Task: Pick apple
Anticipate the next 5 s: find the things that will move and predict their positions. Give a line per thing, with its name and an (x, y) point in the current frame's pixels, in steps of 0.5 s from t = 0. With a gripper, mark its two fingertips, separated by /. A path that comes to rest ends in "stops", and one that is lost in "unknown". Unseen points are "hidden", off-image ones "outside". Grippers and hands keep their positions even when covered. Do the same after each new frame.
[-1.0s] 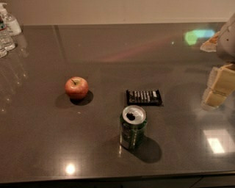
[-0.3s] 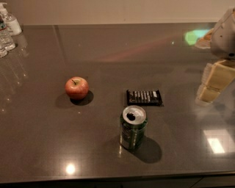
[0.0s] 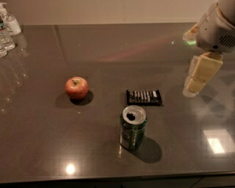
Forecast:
red apple: (77, 88) (77, 88) (77, 88) (77, 88) (77, 88) (77, 88) (77, 88) (77, 88) (77, 88) (76, 88) (76, 74)
robot gripper: (188, 95)/(184, 39) (167, 88)/(163, 37) (148, 84)/(145, 39) (131, 87)/(129, 44) (114, 92)/(112, 50) (99, 97)/(97, 55) (89, 101)/(86, 60) (81, 104)/(78, 65) (76, 105)/(73, 71) (74, 99)/(72, 75) (74, 84)/(71, 63)

